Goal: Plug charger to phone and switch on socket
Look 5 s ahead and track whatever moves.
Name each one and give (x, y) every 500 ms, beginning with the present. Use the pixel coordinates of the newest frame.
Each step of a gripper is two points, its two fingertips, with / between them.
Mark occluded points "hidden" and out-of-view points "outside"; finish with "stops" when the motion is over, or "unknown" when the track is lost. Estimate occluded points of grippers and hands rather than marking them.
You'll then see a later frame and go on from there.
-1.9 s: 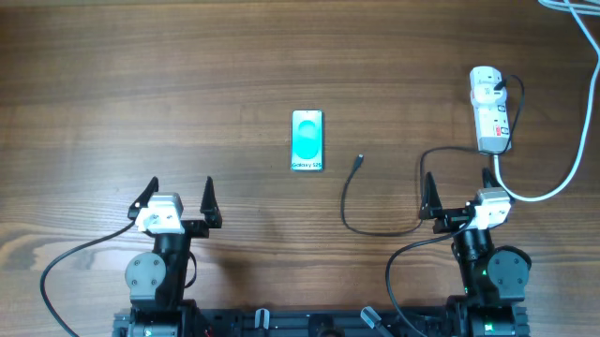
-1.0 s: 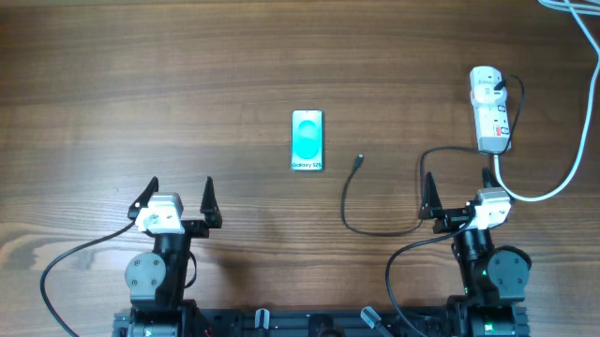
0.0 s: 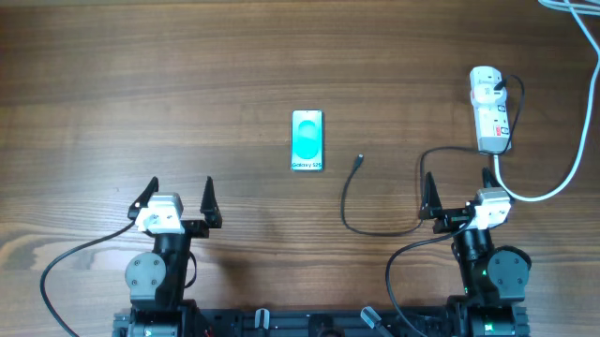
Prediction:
robot's left gripper: (157, 179)/(207, 179) (157, 179)/(207, 179) (157, 179)/(207, 179) (157, 179)/(207, 179) (159, 179)/(209, 179) (182, 163)/(230, 203) (232, 122)/(268, 119) (259, 107)/(309, 102) (295, 130)/(339, 130) (290, 123)/(333, 122) (288, 127)/(330, 128)

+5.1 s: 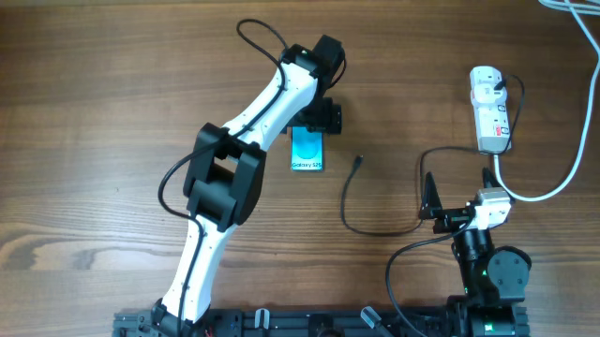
blue Galaxy S25 phone: (307, 140) (307, 140) (306, 142) (303, 150) (326, 106) (333, 85) (319, 71) (310, 66) stops
robot's left gripper: (287, 132)/(329, 133) (286, 139)/(326, 141) (288, 142)/(321, 143) (289, 151)/(316, 152) (319, 110)/(345, 97) (329, 98)/(341, 68) (313, 83)/(317, 45) (308, 81)/(311, 42) stops

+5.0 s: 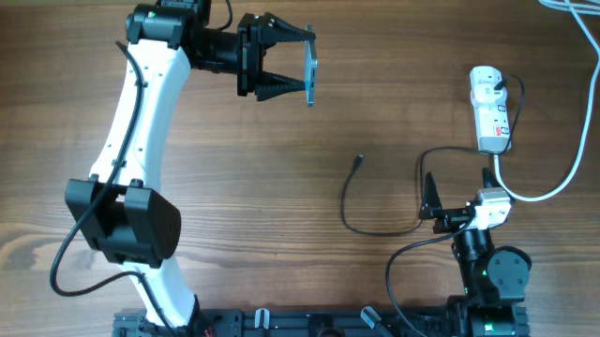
blue Galaxy S25 phone: (310, 66) (306, 64) (306, 64) (306, 64) (306, 64) (306, 65) hidden hidden hidden hidden (358, 86)
robot's left gripper: (308, 81)/(312, 42) (303, 79)/(306, 39) (303, 79)/(306, 39) (303, 79)/(306, 39) (303, 78)/(306, 39) (302, 81)/(308, 43) (320, 95)/(332, 59) (321, 95)/(332, 58) (323, 94)/(333, 57) (323, 94)/(333, 57) (321, 103)/(336, 46)
robot's right gripper: (429, 174)/(482, 169) (429, 174)/(481, 169) (430, 174)/(482, 169) (421, 200)/(439, 168) (375, 150)/(403, 149) (318, 149)/(373, 134) (304, 94)/(349, 94) (317, 84)/(345, 86) (324, 85)/(336, 86) (329, 86)/(332, 86) (351, 77)/(353, 78)

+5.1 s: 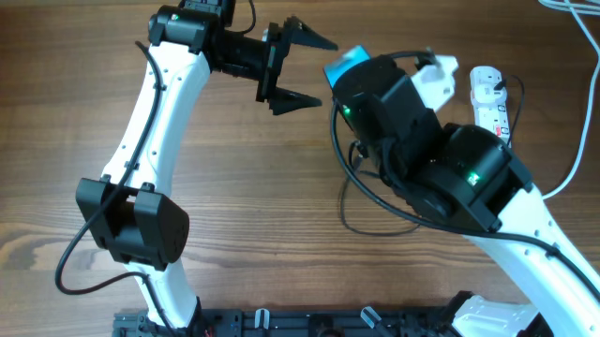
blue Galaxy S25 phone: (358, 86) (337, 92) hidden hidden hidden (288, 94) (233, 115) (232, 121) (232, 121) (232, 121) (240, 111)
robot's left gripper: (321, 100)/(335, 49) (323, 95)/(334, 54) (323, 91)/(331, 61) (325, 83)/(329, 70) (326, 76)/(326, 75) (295, 85)/(295, 84) (229, 115)/(229, 114) stops
robot's right gripper: (358, 85)/(359, 87) (338, 87)/(338, 90) (328, 81)/(328, 83) (327, 78)/(327, 81) (327, 75)/(327, 84) (344, 81)/(400, 103) (345, 159)/(387, 165) (350, 164)/(366, 167) (350, 171)/(363, 174) (351, 169)/(360, 172) (353, 170)/(358, 172)

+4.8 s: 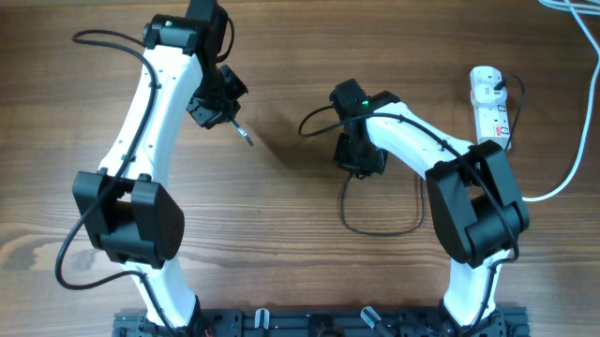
blue Galaxy S25 phone: (232, 121) (253, 97) (294, 73) (340, 64) (348, 70) (350, 73) (350, 73) (351, 73) (352, 73) (351, 72) (344, 77)
black charger cable: (421, 178) (417, 177) (411, 174) (403, 169) (405, 167) (405, 165) (403, 164) (403, 165) (405, 163) (403, 163) (399, 164)
robot's left gripper: (229, 120)/(229, 119) (229, 120)/(229, 119) (309, 52)/(309, 52) (347, 75)/(348, 75) (352, 79)/(352, 79) stops
robot's right gripper: (353, 170)/(359, 172) (355, 171)/(355, 171) (342, 162)/(343, 162) (337, 156)/(337, 156) (341, 143)/(341, 143) (344, 148)/(345, 148) (343, 144)/(344, 144) (343, 146)/(344, 146) (346, 145)/(347, 145) (344, 143)/(344, 143) (343, 141)/(343, 141)

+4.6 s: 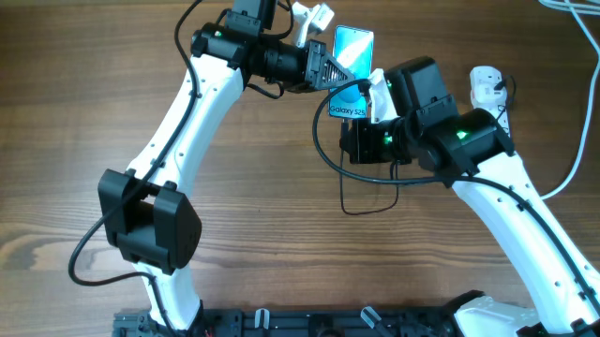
blue Galaxy S25 phone: (351, 72) (343, 78) (335, 84) (328, 93) (323, 114) (318, 135) (317, 144) (313, 148) stops
black charger cable: (402, 163) (398, 164) (394, 166) (392, 168) (395, 173) (397, 178) (399, 182) stops
robot's left gripper: (351, 80)/(352, 80) (351, 80)/(352, 80) (346, 84)/(346, 84) (325, 102)/(325, 102) (318, 140)/(318, 140) (318, 141)/(319, 140) (314, 151)/(319, 149) (280, 158)/(308, 150) (200, 109)/(245, 90) stops
robot's right gripper: (344, 142)/(344, 142) (343, 140)/(343, 140) (333, 131)/(345, 131) (331, 145)/(377, 146) (332, 149)/(379, 151) (332, 149)/(379, 153) (337, 150)/(384, 156) (386, 151)/(441, 156) (526, 96)/(571, 134) (553, 90)/(589, 128) (514, 104)/(548, 134)

